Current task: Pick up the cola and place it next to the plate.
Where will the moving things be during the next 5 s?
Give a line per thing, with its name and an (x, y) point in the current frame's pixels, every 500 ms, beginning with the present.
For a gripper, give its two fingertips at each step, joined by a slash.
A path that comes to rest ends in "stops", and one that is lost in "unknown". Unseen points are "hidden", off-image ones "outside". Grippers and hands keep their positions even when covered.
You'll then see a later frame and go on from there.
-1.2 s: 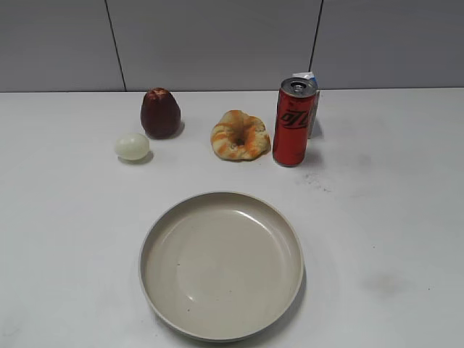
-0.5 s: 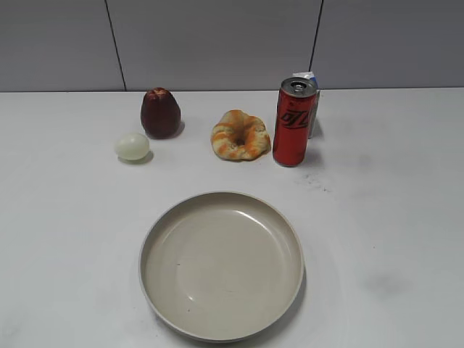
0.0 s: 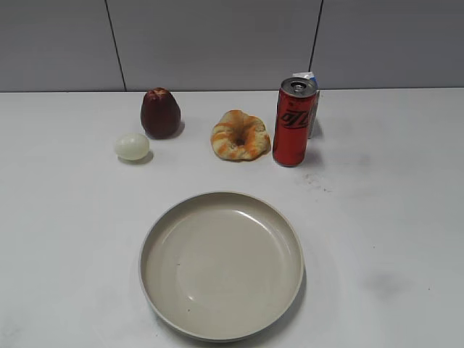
red cola can: (294, 122) (294, 122) (294, 122) (294, 122) (294, 123) (235, 74) (104, 149) (102, 212) (102, 221) stops
robot's right gripper: outside (388, 29)/(440, 20) (272, 53)/(314, 43) (260, 98)/(296, 89) (263, 102)/(291, 94) (196, 41)/(232, 34) (40, 151)/(86, 122) (54, 217)/(92, 185) (48, 222)/(87, 191) (43, 225)/(88, 189) (55, 153)/(103, 113)

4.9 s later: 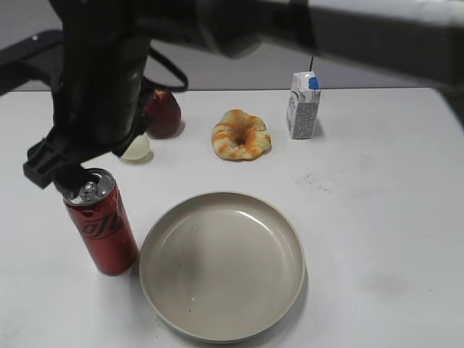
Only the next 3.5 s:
robot's right gripper: (45, 197)/(92, 156) outside outside outside outside outside outside outside

